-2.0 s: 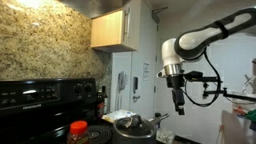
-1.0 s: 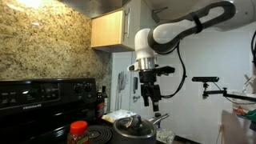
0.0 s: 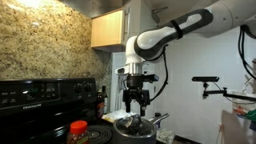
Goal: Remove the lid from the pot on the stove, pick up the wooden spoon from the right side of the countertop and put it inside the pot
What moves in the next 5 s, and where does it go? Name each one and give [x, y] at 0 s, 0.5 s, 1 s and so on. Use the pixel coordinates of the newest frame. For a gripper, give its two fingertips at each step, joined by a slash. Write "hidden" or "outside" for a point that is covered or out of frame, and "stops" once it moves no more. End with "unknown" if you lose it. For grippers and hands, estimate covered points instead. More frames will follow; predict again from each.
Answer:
glass pot lid: [134, 127] [134, 127] [135, 128] [137, 128] [137, 122] [133, 113] [125, 112] [120, 119] [118, 125] hidden hidden
gripper: [129, 113]/[142, 116] [132, 117]/[147, 119] [136, 122]/[144, 123] [139, 123]/[142, 123] [139, 117]/[141, 117] [137, 109]/[139, 110] [133, 108]/[135, 109] [131, 112]/[133, 112] [130, 122]/[133, 123] outside outside

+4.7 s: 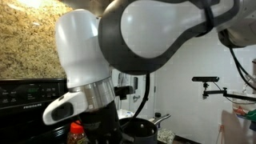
gripper: outside outside outside outside outside [112, 132]/outside [124, 122]/[136, 140] [119, 105]/[119, 119] [134, 78]/[129, 82] [145, 77]/[137, 80] [145, 80]/[134, 82]

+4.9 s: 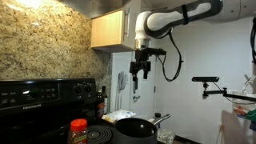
gripper: [145, 79]/[135, 81] [144, 87]/[132, 90] [144, 87]/[132, 89] [151, 93]/[138, 95] [154, 100]/[141, 102] [148, 106]/[135, 105] [142, 117]/[132, 113] [144, 118]/[134, 114] [144, 121]/[135, 116] [142, 126]/[133, 120] [142, 130]/[133, 124]

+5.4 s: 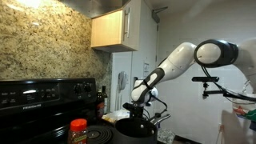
wooden spoon: hidden hidden hidden [140, 109] [141, 104] [142, 97] [144, 96] [143, 98] [141, 99] [141, 101] [145, 104]
gripper: [140, 130]/[133, 126] [138, 129]/[135, 127] [136, 128]/[134, 126] [135, 118]/[133, 117] [136, 103]/[133, 102] [143, 98]/[138, 97] [146, 101]/[141, 101] [151, 103]/[146, 104] [150, 103]/[146, 104] [154, 104]/[151, 106] [170, 104]/[170, 106]

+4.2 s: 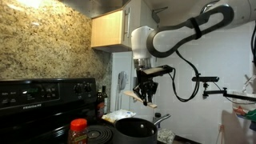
wooden spoon: [140, 99] [143, 102] [146, 105] [149, 108] [150, 117] [152, 121] [152, 124] [146, 124] stops
gripper: [150, 103]/[146, 105] [160, 104]/[158, 106] [172, 104]/[172, 106] [168, 104]/[169, 106] [170, 105]/[174, 107] [168, 105]/[173, 106] [159, 106]/[164, 108] [150, 108]/[163, 110] [145, 104]/[162, 108] [146, 106]/[162, 110] [147, 112]/[158, 117]

